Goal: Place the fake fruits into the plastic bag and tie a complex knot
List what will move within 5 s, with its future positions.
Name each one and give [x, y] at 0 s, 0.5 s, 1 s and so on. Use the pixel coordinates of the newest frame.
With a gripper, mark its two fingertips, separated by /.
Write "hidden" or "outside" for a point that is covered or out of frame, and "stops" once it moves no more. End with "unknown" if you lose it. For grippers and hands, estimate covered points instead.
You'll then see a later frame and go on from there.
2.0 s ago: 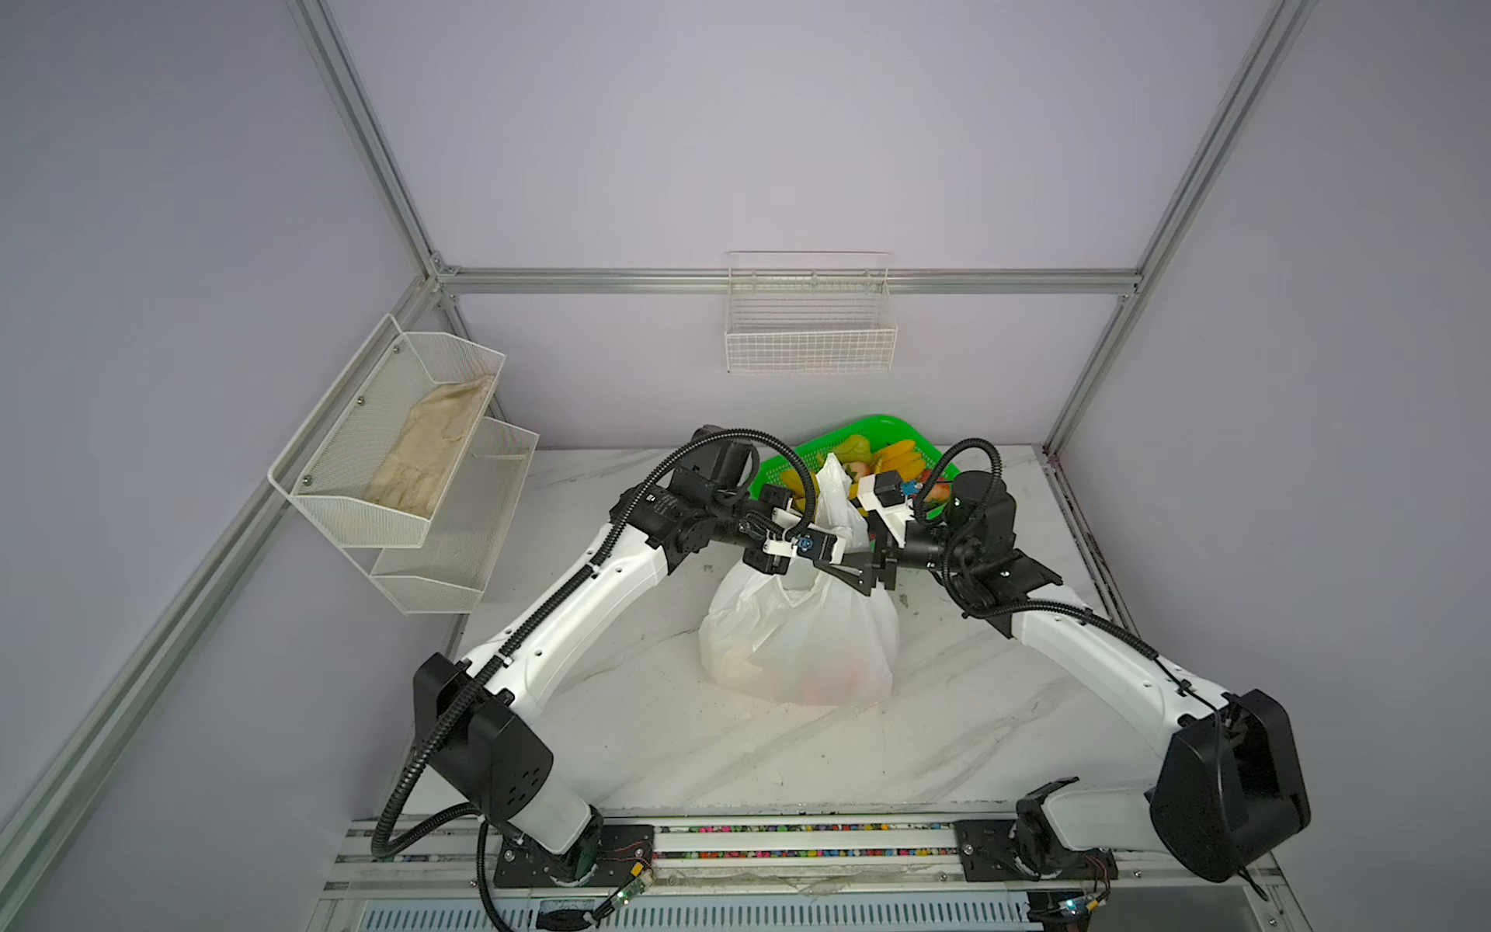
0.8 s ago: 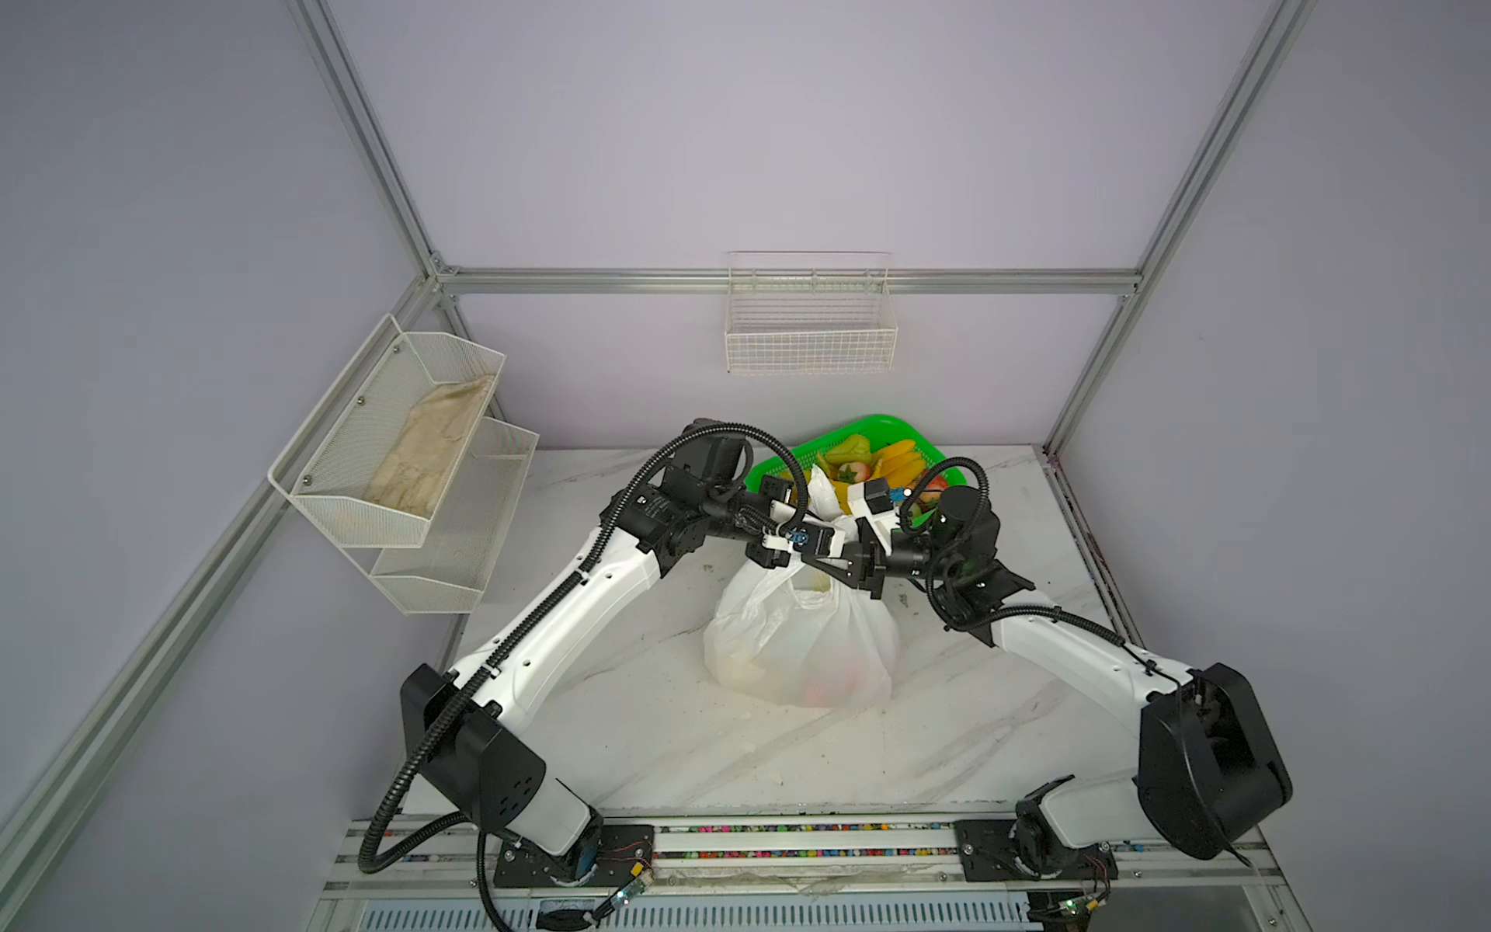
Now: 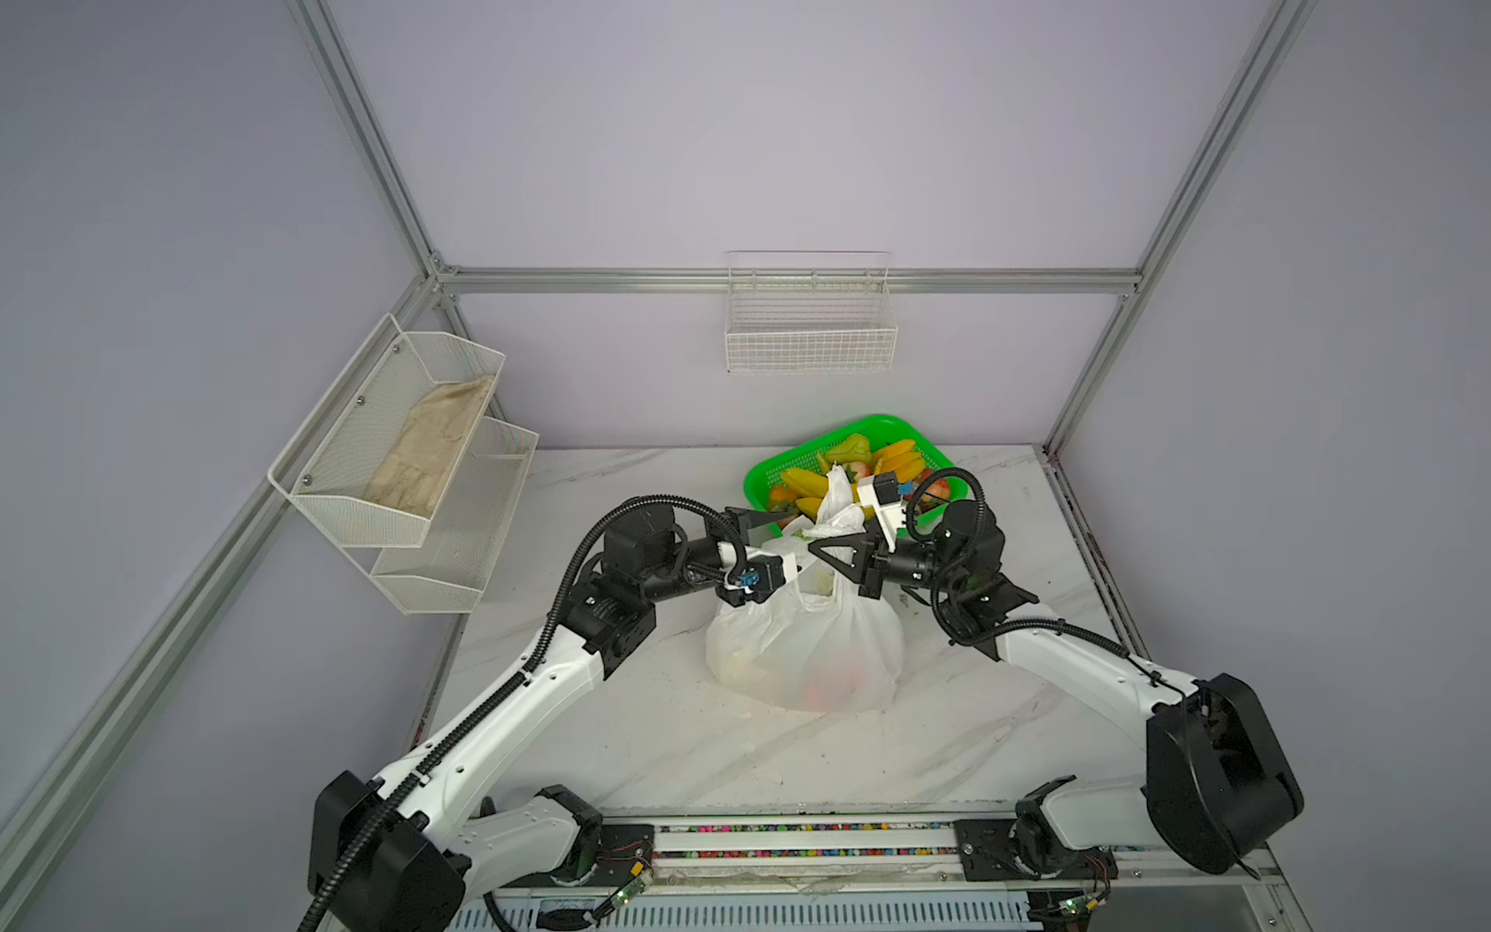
robot's left gripper: [791, 515]/[799, 564] [785, 501]/[805, 551] [804, 491]/[826, 520] [834, 499]/[834, 500] [808, 485]/[809, 486] [793, 509]/[793, 509] [793, 551]/[794, 551] [793, 556]/[793, 556] stops

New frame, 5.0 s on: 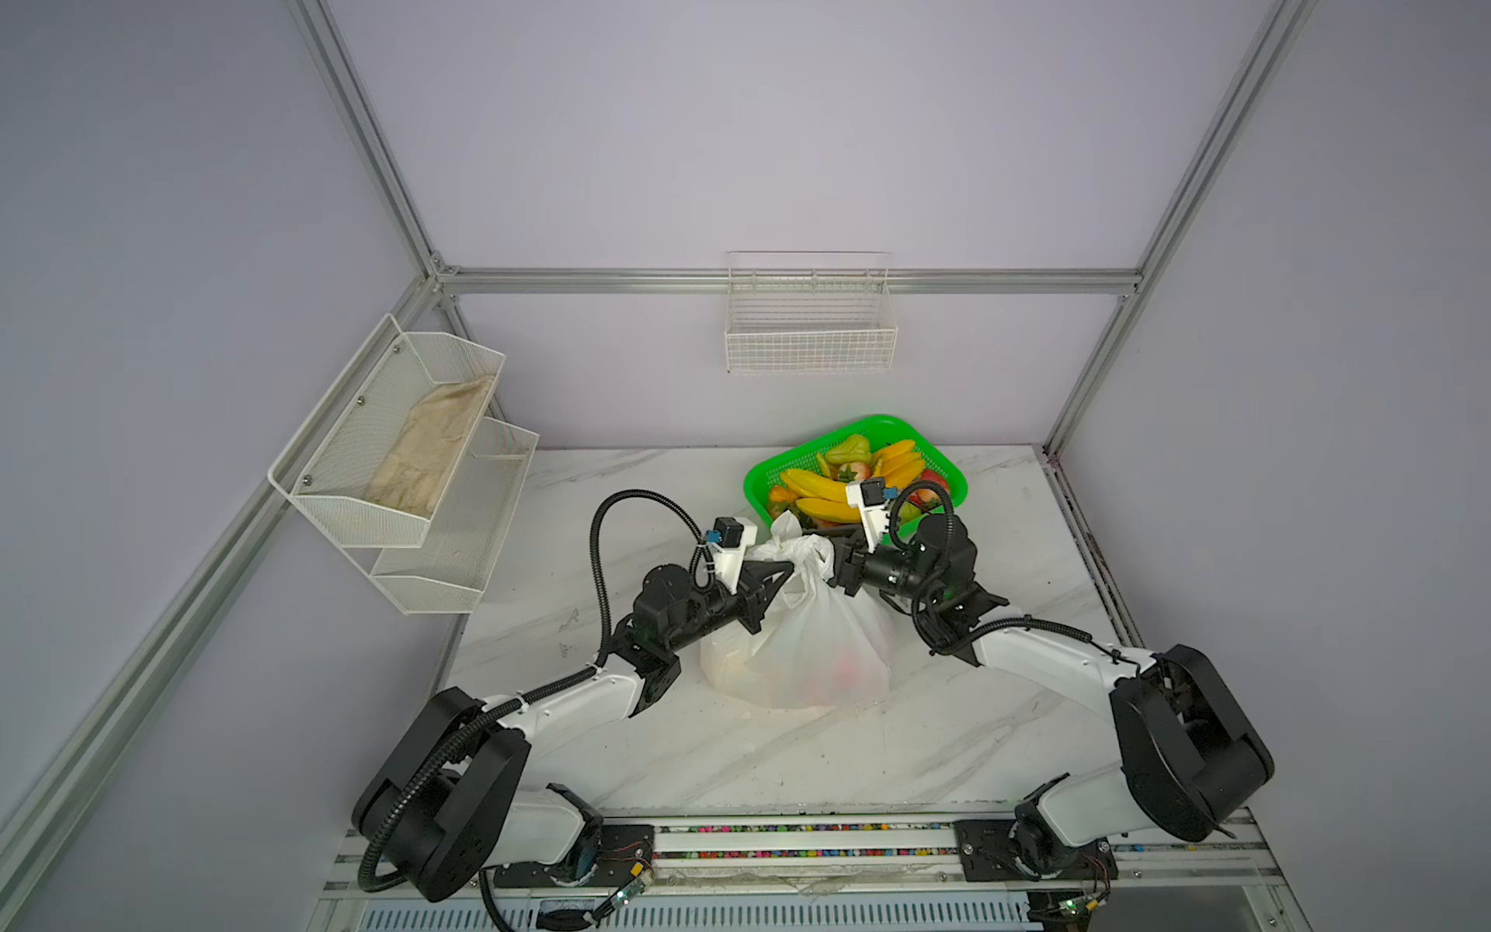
robot's left gripper: [792, 567]/[792, 567] [792, 569]/[792, 569] [792, 570]/[792, 570] [792, 571]/[793, 571] [793, 572]/[794, 572] [794, 572]/[795, 573] [790, 570]/[798, 576] [757, 562]/[780, 588] [757, 556]/[779, 595] [767, 555]/[779, 576] [772, 559]/[772, 560]
robot's right gripper: [793, 548]/[801, 537] [804, 557]/[821, 536] [806, 570]/[826, 538] [799, 573]/[816, 540] [792, 575]/[810, 544] [788, 558]/[800, 539] [790, 553]/[791, 552] [789, 561]/[789, 561] [787, 563]/[787, 562] [786, 564]/[786, 564] [787, 565]/[790, 549]

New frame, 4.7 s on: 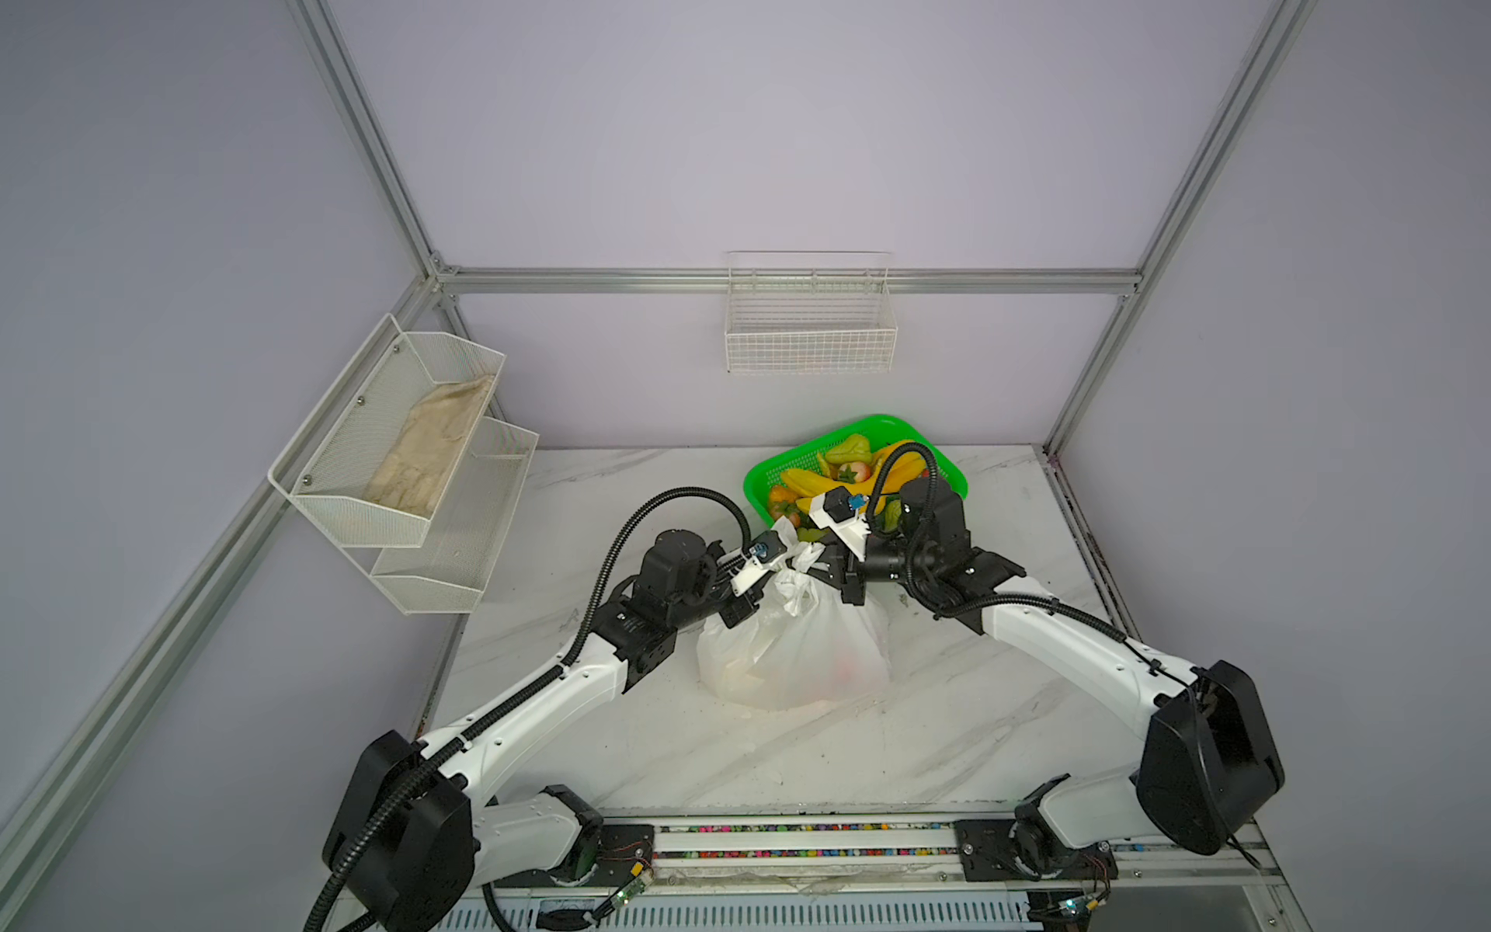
robot's right gripper: [787, 563]/[787, 560] [787, 566]/[791, 547] [791, 562]/[793, 554] [800, 543]/[800, 542] [798, 546]/[798, 545] [797, 548]/[797, 547] [795, 555]/[797, 547] [796, 568]/[807, 540] [796, 570]/[808, 538] [797, 553]/[797, 553] [805, 536]/[805, 536]

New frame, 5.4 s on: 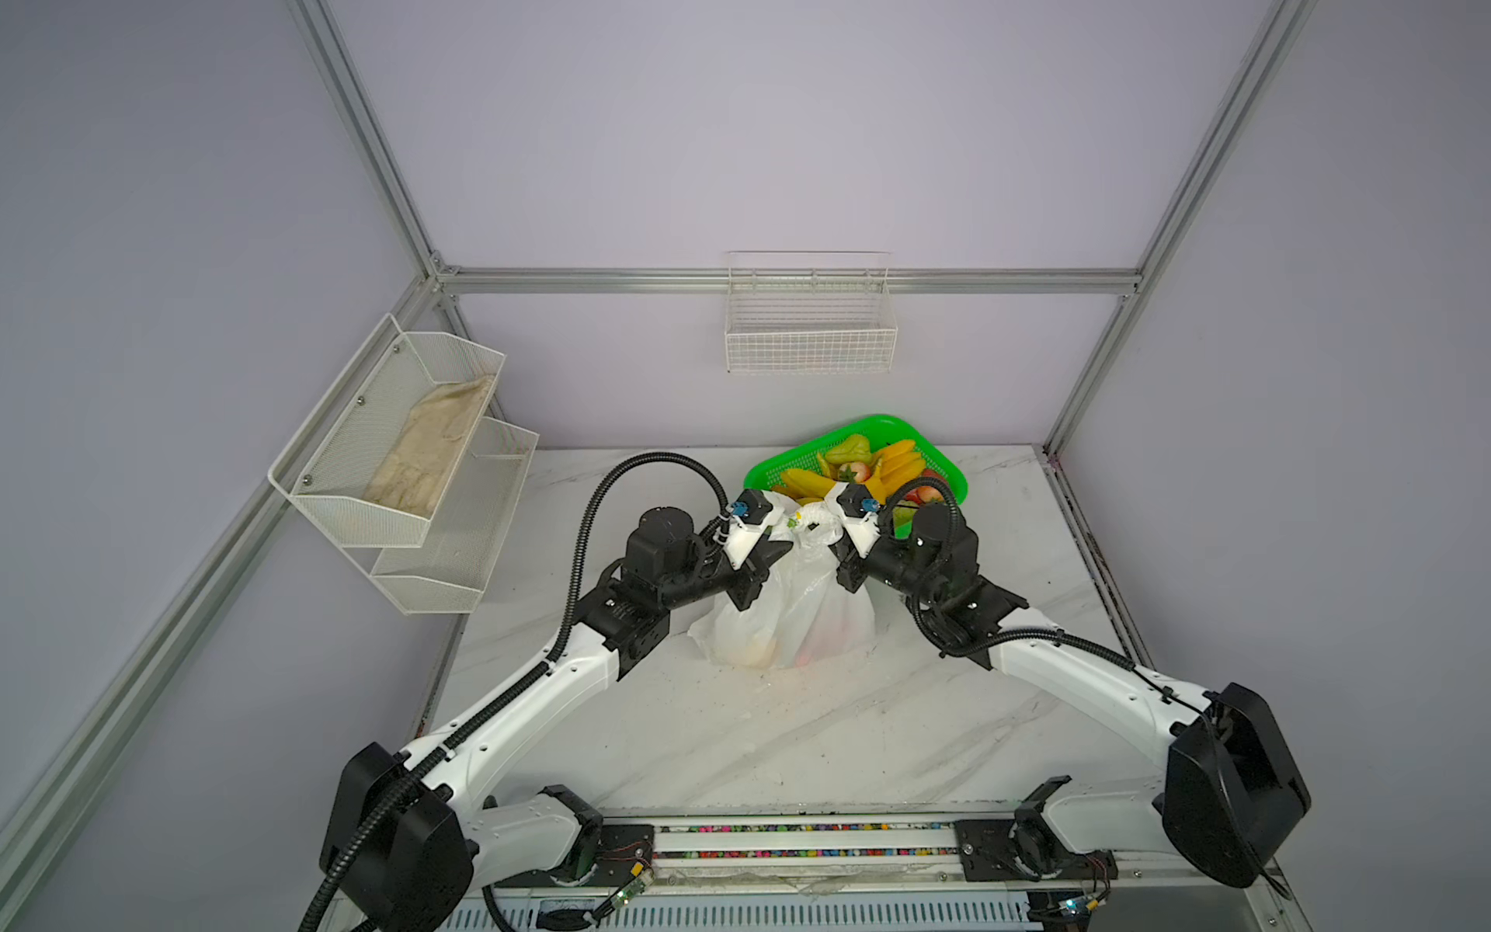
white plastic bag with fruit: [787, 594] [792, 606] [785, 617] [786, 615] [783, 616] [783, 619] stops
robot's left gripper: [791, 544]/[792, 544] [812, 573]/[813, 573] [818, 576]/[824, 584] [787, 570]/[810, 595] [753, 558]/[777, 579] [768, 574]/[780, 583] [775, 572]/[788, 584] [776, 570]/[789, 582] [785, 562]/[803, 581] [775, 546]/[797, 568] [756, 535]/[776, 553]
robot's right gripper: [808, 522]/[809, 522] [803, 519]/[803, 518] [795, 529]/[795, 529] [795, 541]/[795, 541] [794, 545]/[794, 545] [793, 551]/[793, 550] [794, 557]/[794, 557] [799, 560]/[799, 559] [789, 546]/[789, 546] stops

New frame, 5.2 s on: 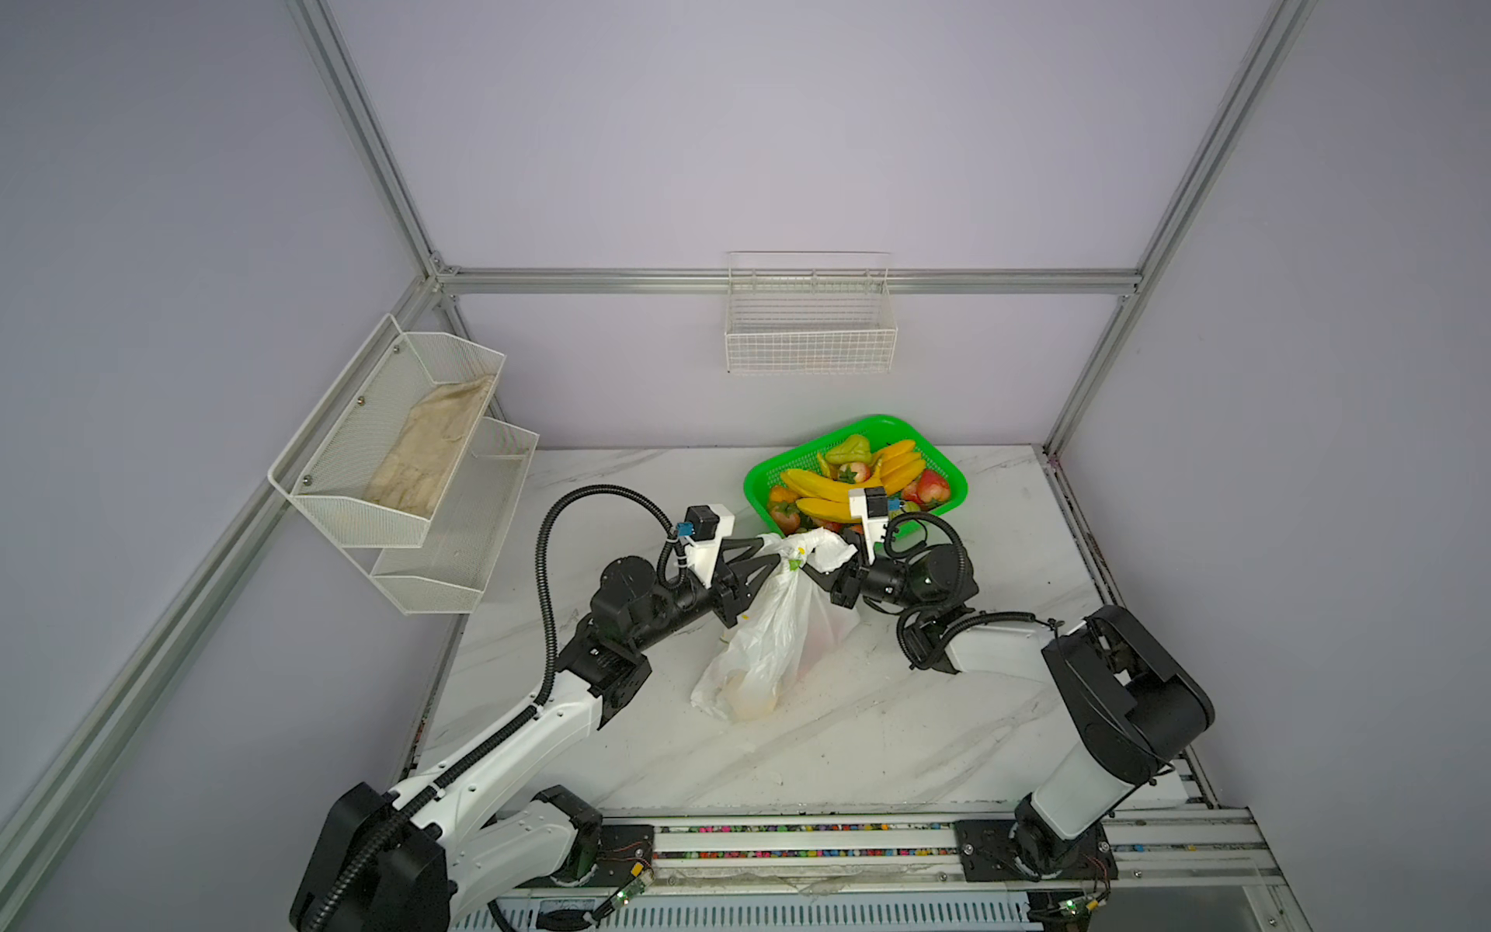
robot's left gripper: [763, 542]/[778, 556] [768, 554]/[777, 563] [773, 562]/[779, 569] [772, 561]/[777, 566] [765, 558]/[766, 559] [764, 554]/[765, 555] [765, 555]/[766, 555] [759, 552]/[760, 552] [731, 548]/[732, 548] [697, 570]/[697, 570] [702, 554]/[726, 556]
robot's right gripper: [785, 552]/[785, 552] [784, 550]/[784, 549] [783, 548]/[783, 547] [783, 549]/[783, 548] [795, 551]/[805, 532] [835, 582]/[859, 558] [800, 573]/[820, 556] [818, 552]/[819, 551] [854, 562]/[854, 562] [864, 586]/[864, 586] [857, 588]/[857, 588]

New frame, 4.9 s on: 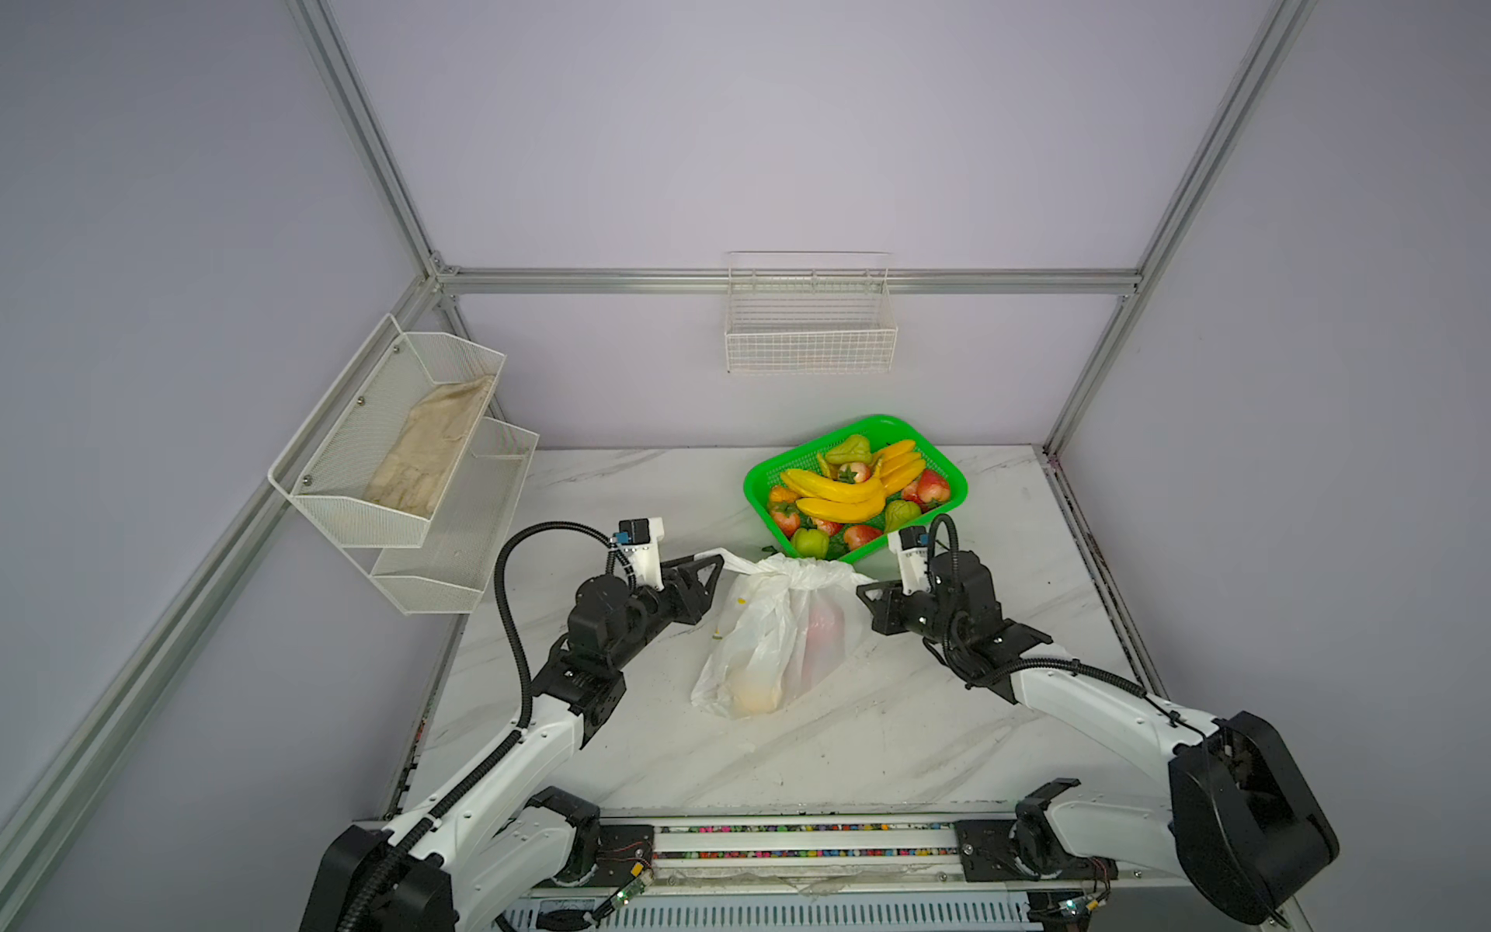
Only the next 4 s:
robot's left gripper: [701, 557]/[721, 559] [719, 564]/[739, 562] [713, 548]/[714, 548] [656, 556]/[656, 555] [637, 548]/[683, 540] [585, 557]/[646, 548] [572, 570]/[629, 569] stops
robot's right gripper: [857, 588]/[858, 588] [857, 587]/[857, 587] [871, 598]/[871, 598] [912, 610]/[912, 610] [922, 554]/[963, 550] [958, 545]/[1015, 554] [958, 540]/[1013, 546] [952, 536]/[1006, 540] [949, 536]/[1003, 539]

